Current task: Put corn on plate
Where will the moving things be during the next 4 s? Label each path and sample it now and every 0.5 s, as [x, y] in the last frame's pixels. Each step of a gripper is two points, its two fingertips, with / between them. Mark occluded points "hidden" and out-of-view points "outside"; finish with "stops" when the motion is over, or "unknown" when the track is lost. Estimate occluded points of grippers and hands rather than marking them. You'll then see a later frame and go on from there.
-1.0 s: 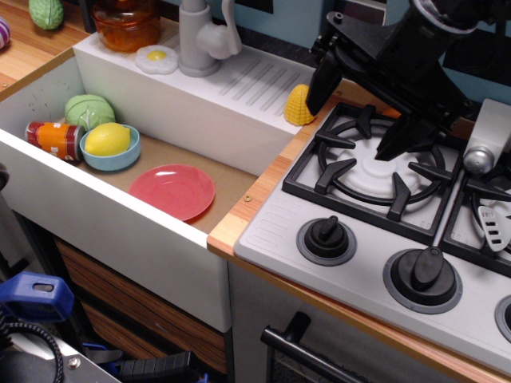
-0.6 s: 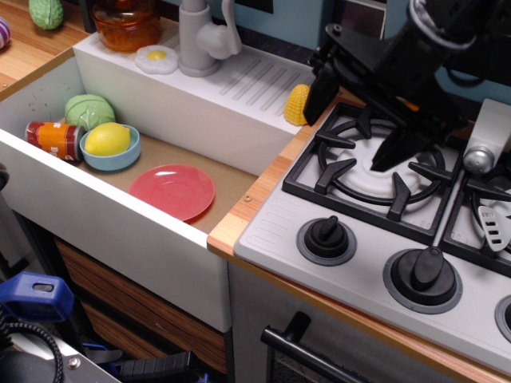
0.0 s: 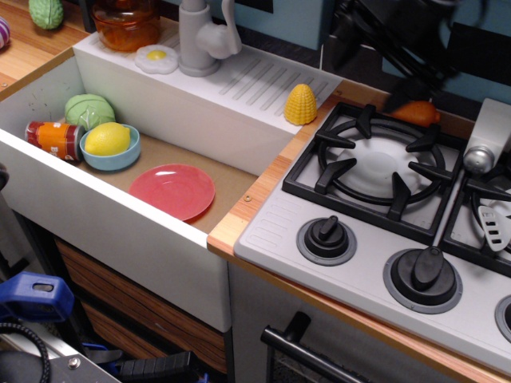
yellow toy corn: [300, 105] [300, 105] [300, 105] [300, 105] [300, 105] [296, 103] [287, 109] [229, 93] [182, 141]
black robot gripper: [335, 67]/[386, 111] [311, 47]/[356, 86] [271, 64]/[312, 99] [267, 81]/[307, 115] [266, 91]/[305, 124] [273, 100]/[300, 122] [267, 106]/[293, 125] [208, 90]/[236, 113] [161, 141]/[192, 160]

